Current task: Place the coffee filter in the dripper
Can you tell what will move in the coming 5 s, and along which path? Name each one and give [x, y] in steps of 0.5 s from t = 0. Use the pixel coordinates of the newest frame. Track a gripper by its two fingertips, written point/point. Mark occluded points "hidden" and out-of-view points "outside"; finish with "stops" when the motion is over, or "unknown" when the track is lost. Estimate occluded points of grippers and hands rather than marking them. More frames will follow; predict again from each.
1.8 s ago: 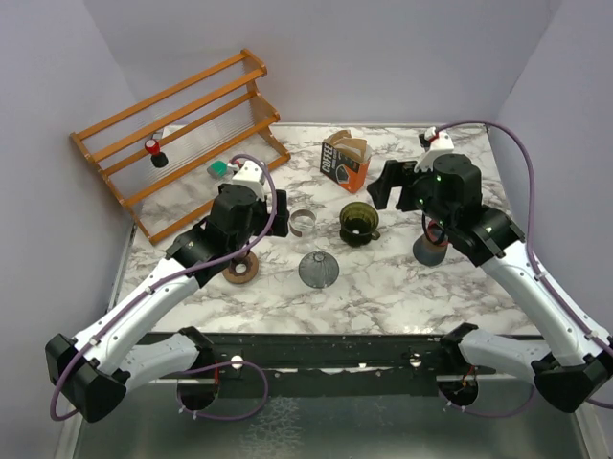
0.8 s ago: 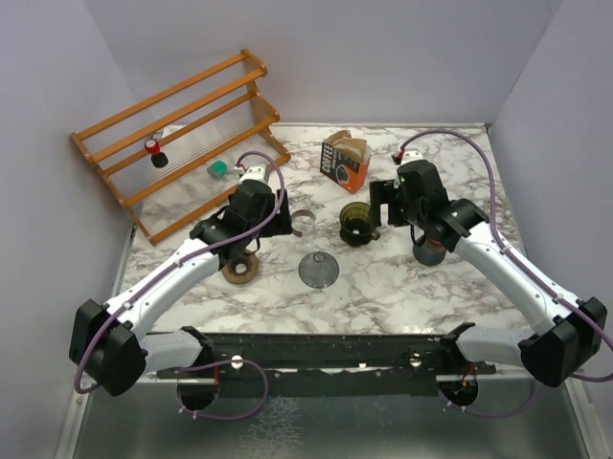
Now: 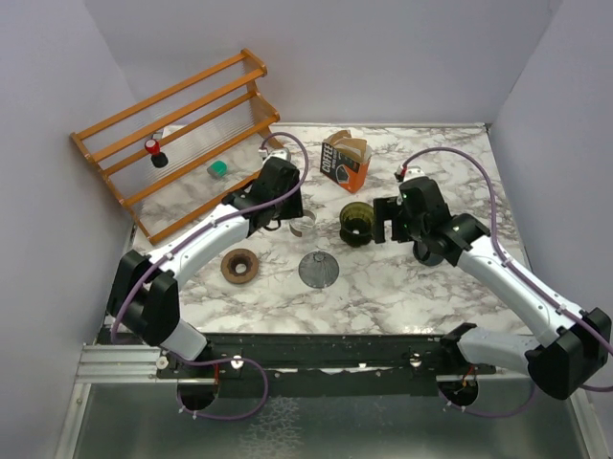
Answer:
clear glass cup: [304, 226] [304, 226] [301, 229] [295, 240] [296, 253] [308, 261] [324, 266] [334, 270] [331, 269] stops
grey ribbed glass cone: [318, 270] [318, 270] [319, 270] [321, 272] [327, 274] [339, 273] [353, 271] [365, 270] stops
robot's left gripper: [284, 209]/[300, 207] [287, 215]/[293, 215] [288, 217]/[288, 217] [280, 225]/[280, 225] [280, 242]/[280, 242] [299, 256]/[299, 256] [323, 260]/[323, 260] [323, 257]/[323, 257] [318, 254]/[318, 254] [308, 251]/[319, 256] [298, 226]/[323, 238]
robot's right gripper: [375, 230]/[407, 226] [378, 235]/[410, 231] [378, 236]/[409, 232] [377, 236]/[409, 232] [377, 237]/[408, 233] [378, 236]/[409, 233] [379, 235]/[411, 232] [380, 235]/[411, 233] [376, 236]/[407, 235] [374, 229]/[402, 229] [371, 218]/[393, 219]

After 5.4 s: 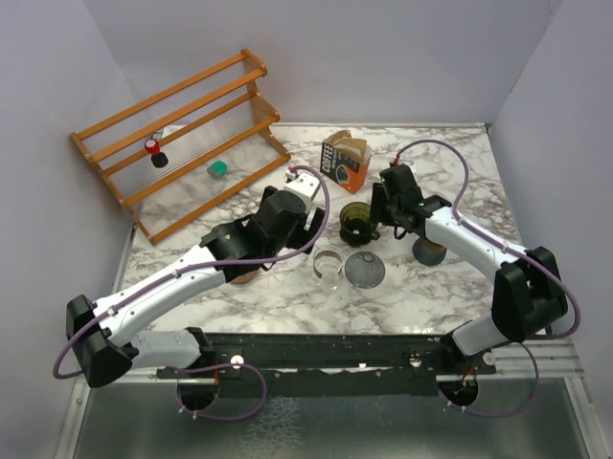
olive green coffee dripper: [358, 224] [358, 224] [356, 222] [354, 219] [349, 209] [340, 221] [332, 246] [331, 254] stops
robot's left gripper: [283, 216]/[313, 230] [274, 213]/[306, 226] [274, 212]/[306, 225] [272, 211]/[306, 224] [261, 208]/[297, 219] [245, 204]/[284, 211] [235, 202]/[275, 206] stops
robot's right gripper: [373, 216]/[393, 217] [370, 214]/[381, 215] [373, 215]/[373, 215] [371, 214]/[371, 214] [366, 197]/[367, 197] [356, 204]/[356, 204] [346, 230]/[346, 230] [346, 242]/[346, 242] [344, 238]/[344, 238] stops

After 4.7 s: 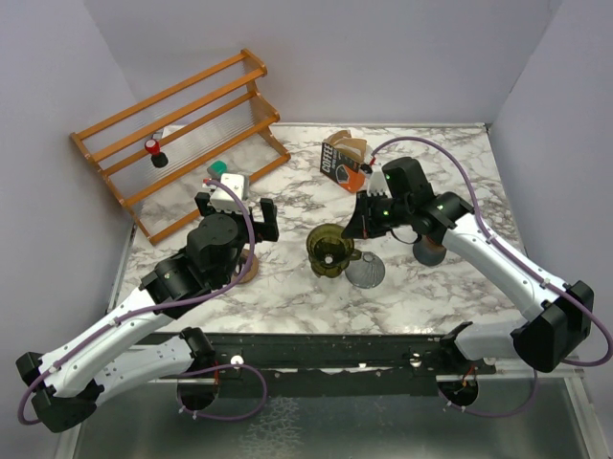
robot's right gripper: [344, 235]/[344, 235] [341, 237]/[342, 237] [341, 238]/[341, 238] [339, 239]/[339, 239] [337, 238]/[337, 238] [336, 239]/[337, 239] [333, 240]/[341, 238] [331, 215]/[348, 211] [337, 171]/[359, 165] [353, 156]/[371, 149] [364, 141]/[378, 138]

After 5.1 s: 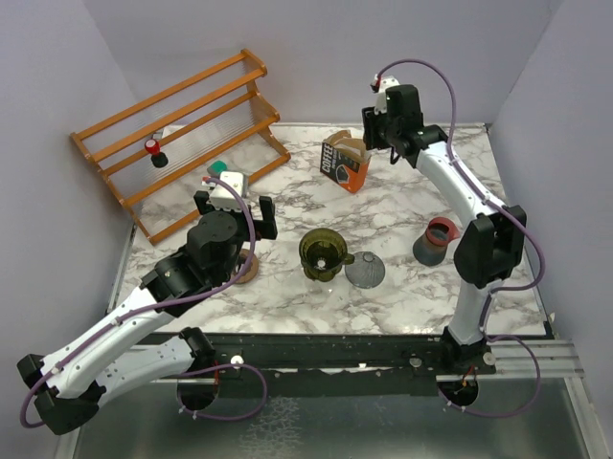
brown paper coffee filter: [351, 151] [351, 151] [351, 151] [351, 151] [351, 151] [350, 150] [350, 145] [349, 132] [343, 132] [330, 145] [318, 162]
robot's left gripper: [232, 200]/[272, 204] [232, 200]/[272, 204] [231, 200]/[271, 203] [230, 200]/[270, 203] [231, 200]/[271, 203] [231, 199]/[271, 203] [231, 199]/[271, 202] [231, 199]/[271, 203] [244, 201]/[282, 206] [278, 198]/[311, 202] [309, 201]/[329, 209]
robot's right gripper: [363, 139]/[377, 136] [358, 142]/[369, 140] [360, 139]/[362, 138] [358, 139]/[361, 139] [357, 140]/[361, 140] [359, 141]/[359, 141] [357, 135]/[357, 135] [359, 117]/[359, 117] [355, 122]/[355, 122] [345, 139]/[345, 139] [339, 158]/[339, 158]

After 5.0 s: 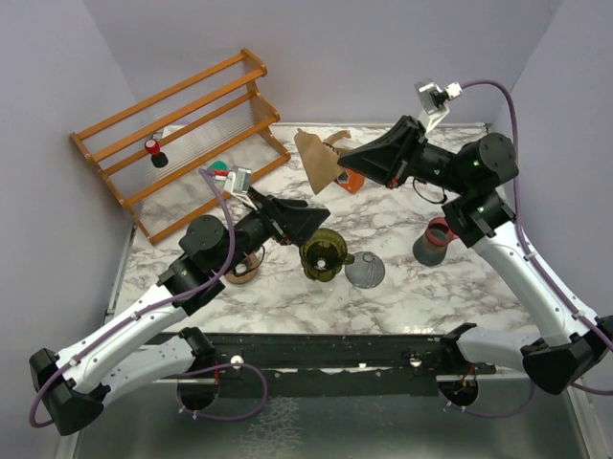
brown paper coffee filter: [319, 161] [300, 180] [297, 186] [295, 191] [296, 194] [296, 198] [283, 194] [300, 202] [289, 200] [286, 198] [283, 199]
robot's left gripper: [308, 202]/[328, 209] [313, 195]/[321, 213] [310, 202]/[312, 215] [313, 207]/[313, 210] [314, 210]/[314, 210] [309, 212]/[309, 212] [288, 200]/[288, 200] [289, 199]/[289, 199] [278, 196]/[278, 196] stops
robot's right gripper: [339, 157]/[339, 157] [331, 176]/[331, 176] [332, 182]/[332, 182] [340, 183]/[340, 183] [341, 190]/[338, 183] [347, 189]/[352, 175] [346, 195]/[357, 183] [327, 211]/[336, 206] [305, 211]/[308, 212] [301, 208]/[303, 210] [299, 208]/[300, 210]

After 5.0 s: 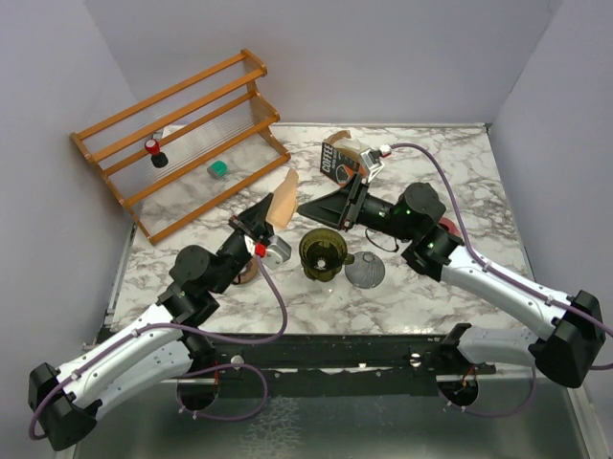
brown paper coffee filter: [283, 199] [282, 201] [284, 199] [283, 199] [283, 200] [282, 201] [285, 203] [303, 192] [323, 177] [311, 188] [298, 187]
robot's left gripper: [275, 195]/[275, 195] [277, 197]/[277, 197] [274, 195]/[274, 195] [273, 195]/[273, 195] [273, 195]/[273, 195] [276, 198]/[276, 198] [279, 201]/[280, 202] [280, 202]/[288, 211] [291, 207]/[297, 217] [283, 184]/[293, 196] [288, 191]/[298, 199]
robot's right gripper: [299, 208]/[300, 210] [295, 208]/[297, 210] [298, 209]/[299, 210] [297, 206]/[298, 207] [294, 208]/[294, 209] [294, 206]/[294, 207] [294, 207]/[294, 207] [310, 198]/[310, 198] [318, 176]/[318, 176] [308, 200]/[308, 200] [303, 201]/[303, 201]

